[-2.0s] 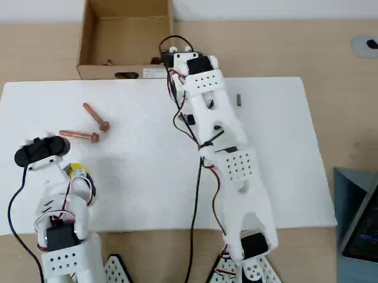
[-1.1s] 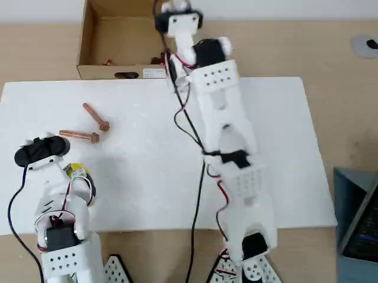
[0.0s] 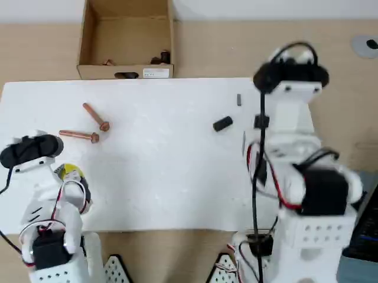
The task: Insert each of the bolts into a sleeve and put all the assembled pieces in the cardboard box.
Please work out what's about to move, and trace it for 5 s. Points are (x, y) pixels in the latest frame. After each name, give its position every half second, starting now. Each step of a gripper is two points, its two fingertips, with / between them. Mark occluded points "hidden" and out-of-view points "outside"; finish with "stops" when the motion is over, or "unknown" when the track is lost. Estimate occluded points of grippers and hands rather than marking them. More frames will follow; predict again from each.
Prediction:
copper bolt: (80, 136) (80, 136) (80, 136) (80, 136) (80, 136) (80, 136) (80, 137) (80, 139) (91, 138) (99, 153) (99, 149)
left gripper: (64, 166)/(70, 165) (64, 153)/(71, 159) (65, 140)/(72, 152) (65, 127)/(73, 146) (67, 121)/(76, 139) (75, 122)/(84, 140) (80, 127)/(88, 143) (86, 133)/(90, 141) (101, 127)/(106, 134) (105, 139)/(112, 143) (97, 138)/(106, 138)
right gripper: (259, 136)/(270, 136) (256, 144)/(268, 144) (254, 152)/(265, 152) (251, 160)/(263, 160) (250, 162)/(262, 162) (250, 162)/(262, 162) (250, 162)/(262, 162) (250, 160)/(262, 160) (253, 156)/(265, 156) (255, 159)/(267, 159) (231, 163)/(242, 160)

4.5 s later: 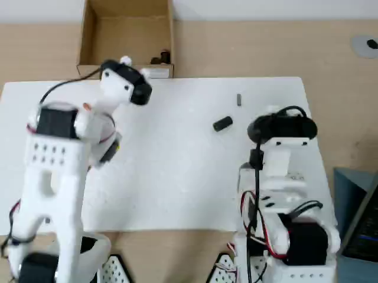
copper bolt: (99, 153) (99, 149) (99, 144) (110, 148) (128, 157) (146, 166) (155, 176) (164, 185) (171, 186) (183, 175) hidden
black sleeve: hidden hidden (200, 163) (193, 169) (181, 179) (168, 189) (170, 190) (171, 191) (174, 189) (185, 177) hidden
left gripper: (105, 139)/(112, 143) (97, 138)/(106, 138) (89, 137)/(100, 133) (98, 142)/(109, 137) (116, 149)/(128, 145) (135, 157)/(146, 153) (137, 167)/(154, 166) (139, 177)/(161, 179) (128, 177)/(149, 179) (105, 172)/(110, 170) (75, 167)/(80, 166)
right gripper: (255, 159)/(267, 159) (231, 163)/(242, 160) (206, 168)/(217, 160) (189, 175)/(200, 166) (177, 186)/(187, 176) (165, 196)/(175, 185) (166, 197)/(176, 186) (166, 197)/(176, 186) (168, 194)/(178, 183) (181, 178)/(191, 168) (186, 156)/(196, 149)

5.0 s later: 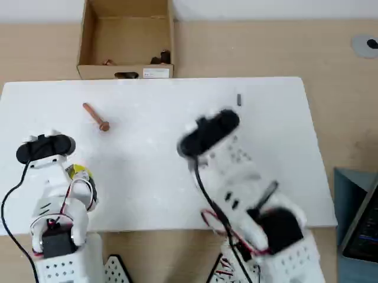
left gripper: (73, 166)/(78, 166) (75, 171)/(81, 170) (78, 175)/(83, 174) stops
right gripper: (186, 154)/(197, 147) (164, 105)/(174, 99) (143, 60)/(153, 54) (140, 68)/(148, 60) (140, 71)/(149, 62) (140, 71)/(150, 59) (142, 70)/(153, 58) (164, 68)/(177, 56) (200, 69)/(216, 61) (210, 102)/(231, 100) (213, 116)/(234, 118)

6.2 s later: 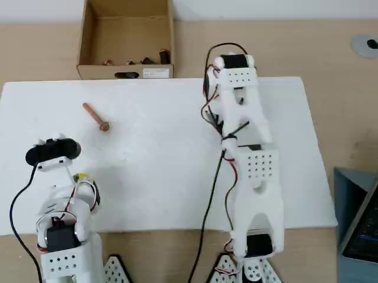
copper bolt: (96, 117) (96, 117) (96, 117) (96, 117) (96, 117) (96, 117) (96, 117) (96, 117) (95, 117) (92, 116) (81, 106)
left gripper: (78, 175)/(83, 174) (78, 175)/(83, 174) (76, 173)/(82, 172) (75, 172)/(80, 171) (68, 156)/(75, 154) (67, 146)/(79, 137) (74, 139)/(89, 127) (85, 128)/(100, 120) (92, 122)/(104, 116) (90, 120)/(99, 118) (85, 112)/(90, 106)
right gripper: (217, 122)/(233, 124) (223, 122)/(235, 124) (233, 122)/(245, 125) (243, 121)/(255, 125) (248, 149)/(259, 152) (255, 156)/(267, 160) (261, 155)/(272, 160) stops

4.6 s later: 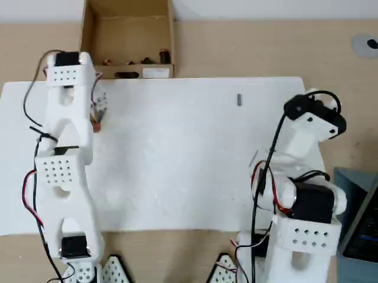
copper bolt: (91, 116) (78, 103) (58, 104) (59, 119) (61, 122) (61, 122) (61, 122) (61, 122) (61, 122) hidden hidden
left gripper: (90, 120)/(97, 119) (84, 110)/(88, 102) (65, 109)/(66, 100) (59, 119)/(61, 105) (49, 127)/(62, 104) (37, 137)/(61, 113) (45, 126)/(67, 142) (54, 117)/(71, 139) (62, 110)/(75, 128) (67, 110)/(78, 126) (66, 110)/(77, 125)
right gripper: (262, 156)/(273, 161) (262, 156)/(273, 161) (262, 156)/(273, 161) (262, 156)/(273, 161) (262, 156)/(273, 161) (262, 156)/(273, 161) (262, 156)/(273, 161) (259, 155)/(270, 160) (255, 155)/(266, 159) stops

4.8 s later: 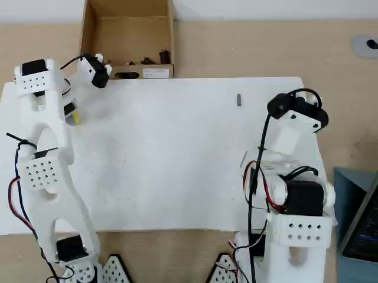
copper bolt: hidden (60, 121) (60, 130) (61, 131) hidden hidden (64, 154) (77, 161) (108, 156) (130, 154) (138, 157)
black sleeve: hidden hidden hidden hidden hidden hidden hidden hidden hidden (173, 175) (167, 182)
left gripper: (67, 109)/(79, 124) (63, 111)/(74, 127) (67, 119)/(74, 127) (68, 120)/(76, 127) (50, 94)/(56, 101) (47, 106)/(56, 110) (61, 147)/(71, 147) (65, 151)/(75, 147) (94, 146)/(105, 141) (116, 144)/(127, 138) (124, 146)/(135, 140)
right gripper: (255, 154)/(266, 159) (255, 154)/(266, 159) (255, 154)/(266, 159) (258, 151)/(269, 155) (263, 149)/(276, 150) (269, 152)/(282, 152) (262, 147)/(275, 146) (232, 152)/(245, 148) (193, 169)/(205, 161) (168, 181)/(179, 171) (163, 188)/(173, 177)

